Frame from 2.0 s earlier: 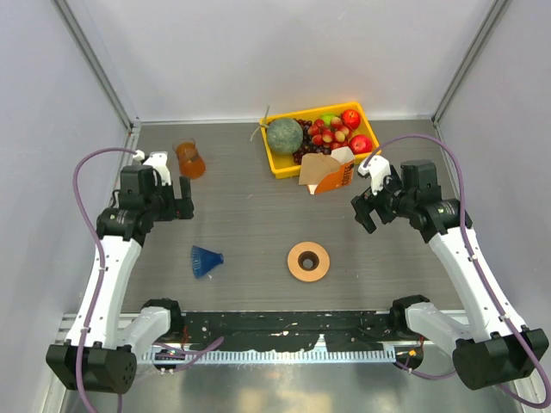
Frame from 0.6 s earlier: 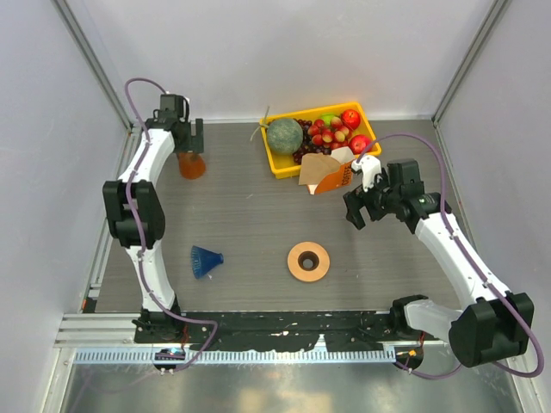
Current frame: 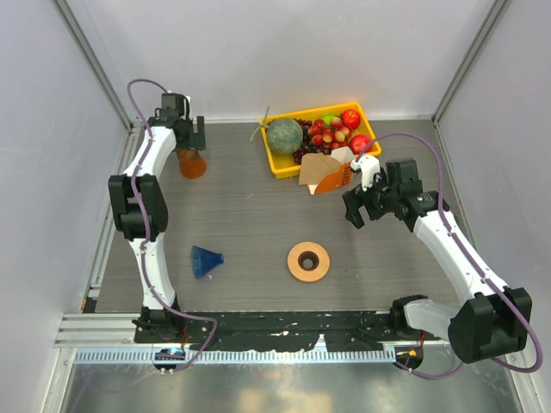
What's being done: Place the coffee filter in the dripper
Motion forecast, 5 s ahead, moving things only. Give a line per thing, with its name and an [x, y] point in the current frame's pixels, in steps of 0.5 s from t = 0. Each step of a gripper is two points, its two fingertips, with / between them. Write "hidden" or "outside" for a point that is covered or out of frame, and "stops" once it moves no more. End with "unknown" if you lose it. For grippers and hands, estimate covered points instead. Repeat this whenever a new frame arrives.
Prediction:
amber glass carafe: [189, 160] [189, 160] [210, 172] [230, 185] [253, 203] [266, 218] [271, 225] stops
robot's left gripper: [174, 149]/[200, 148] [176, 150]/[201, 149] [177, 150]/[199, 150] [195, 156]/[216, 164] [258, 195]/[268, 214] [272, 206]/[275, 228] [276, 205]/[278, 230] [273, 197]/[277, 226] [235, 188]/[254, 213] [229, 199]/[249, 218] [232, 199]/[252, 217]
robot's right gripper: [347, 217]/[369, 200] [347, 217]/[368, 200] [347, 217]/[368, 200] [346, 217]/[367, 201] [353, 219]/[375, 203] [357, 224]/[378, 207] [357, 226]/[378, 209] [356, 228]/[376, 211] [338, 234]/[351, 219] [322, 246]/[333, 241] [315, 252]/[322, 250]

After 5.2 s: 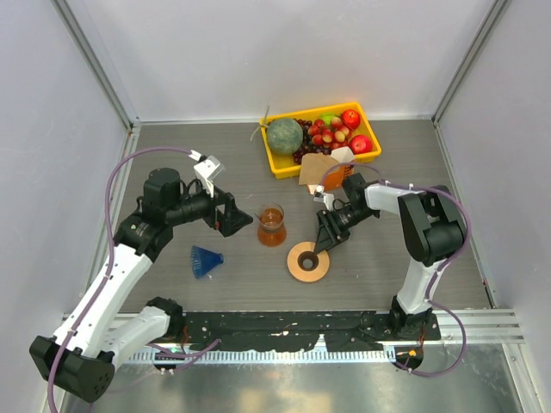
wooden ring holder: [308, 262] [306, 264] [305, 268] [302, 265] [299, 258] [284, 224] [271, 195] [271, 200] [271, 205] [270, 208] [270, 210]
robot's right gripper: [315, 252]/[321, 251] [318, 250]/[319, 249] [317, 254]/[319, 254] [316, 255]/[316, 255] [315, 243]/[315, 242] [296, 191]/[296, 192] [293, 191]/[293, 192] [293, 197]/[293, 198] [292, 200]/[292, 201] [289, 206]/[290, 207] [289, 206]/[290, 209]

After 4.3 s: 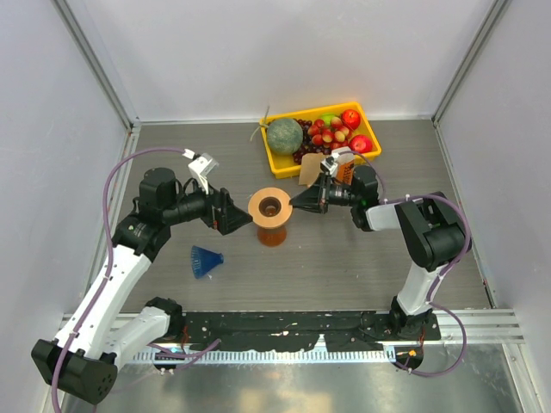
blue cone dripper: [206, 261] [206, 261] [206, 261] [206, 261] [206, 261] [206, 261] [208, 260] [211, 258] [213, 255] [211, 238] [222, 214]
robot's left gripper: [233, 201]/[252, 216] [233, 202]/[252, 216] [233, 201]/[252, 216] [214, 197]/[231, 211] [204, 216]/[215, 243] [192, 227]/[194, 256] [204, 234]/[200, 262] [208, 243]/[208, 254] [212, 254]/[212, 255] [200, 224]/[200, 224] [217, 205]/[217, 205]
robot's right gripper: [290, 204]/[291, 205] [289, 207]/[290, 208] [289, 203]/[292, 212] [300, 196]/[304, 206] [318, 216]/[329, 212] [324, 232]/[335, 224] [324, 233]/[335, 226] [323, 233]/[335, 227] [323, 234]/[334, 227] [324, 234]/[335, 228] [326, 202]/[342, 185]

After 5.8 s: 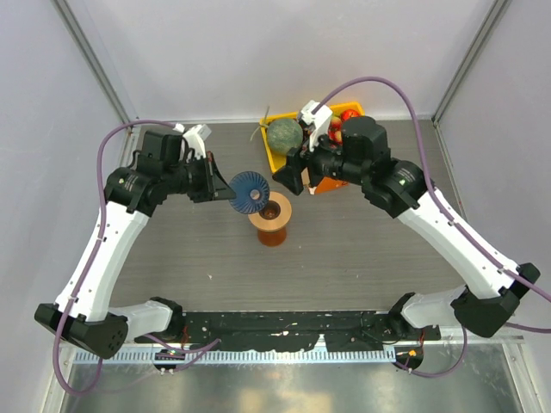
blue cone dripper: [250, 192] [254, 192] [259, 191] [266, 189] [267, 187] [265, 195] [267, 197] stops
robot's left gripper: [234, 194]/[235, 194] [239, 194]/[240, 194] [240, 195]/[241, 195] [212, 184]/[237, 178] [205, 184]/[230, 185] [208, 184]/[232, 186] [209, 184]/[232, 186] [210, 185]/[234, 187] [219, 190]/[239, 192] [238, 194]/[250, 195] [247, 195]/[256, 195]
robot's right gripper: [274, 176]/[292, 157] [263, 179]/[275, 163] [265, 177]/[268, 173] [276, 172]/[277, 171] [275, 178]/[275, 178] [277, 182]/[278, 182] [277, 185]/[278, 185] [277, 188]/[278, 187] [276, 188]/[284, 185] [279, 194]/[284, 192] [280, 195]/[285, 193]

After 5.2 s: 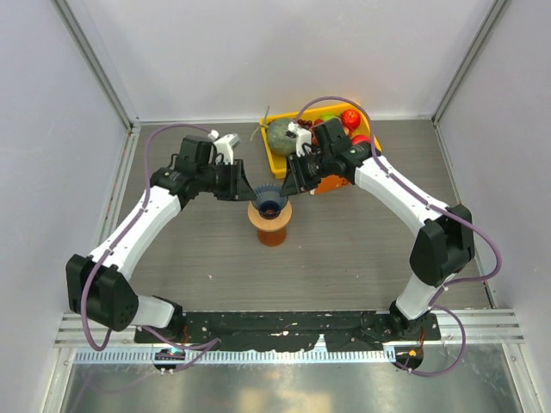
robot's left gripper: [249, 196]/[256, 197] [253, 197]/[256, 198] [254, 197]/[255, 197] [257, 196]/[258, 196] [257, 196]/[258, 196] [256, 196]/[259, 196] [249, 198]/[264, 198] [228, 169]/[247, 174] [235, 143]/[250, 157] [269, 130]/[272, 135] [292, 143]/[294, 148]
robot's right gripper: [281, 195]/[285, 194] [283, 195]/[284, 194] [282, 195]/[283, 195] [284, 194]/[285, 193] [284, 194]/[285, 193] [283, 196]/[286, 195] [276, 192]/[290, 187] [302, 166]/[318, 151] [330, 173]/[345, 156] [344, 181]/[359, 165] [345, 183]/[361, 168]

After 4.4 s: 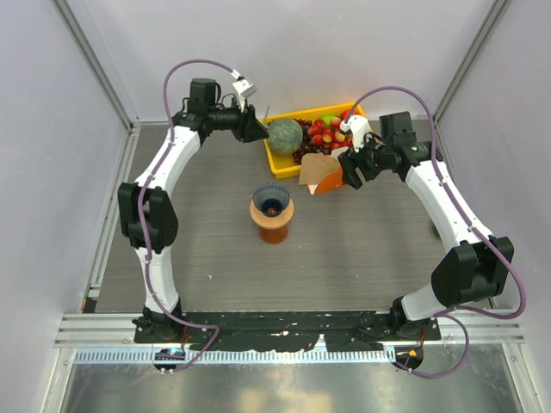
robot's left gripper: [266, 130]/[270, 135] [291, 141]/[293, 146] [298, 148]/[300, 152] [301, 153]/[303, 157] [305, 156]/[307, 159] [307, 159]/[309, 161] [303, 163]/[309, 169] [301, 155]/[308, 164] [305, 150]/[312, 159] stops

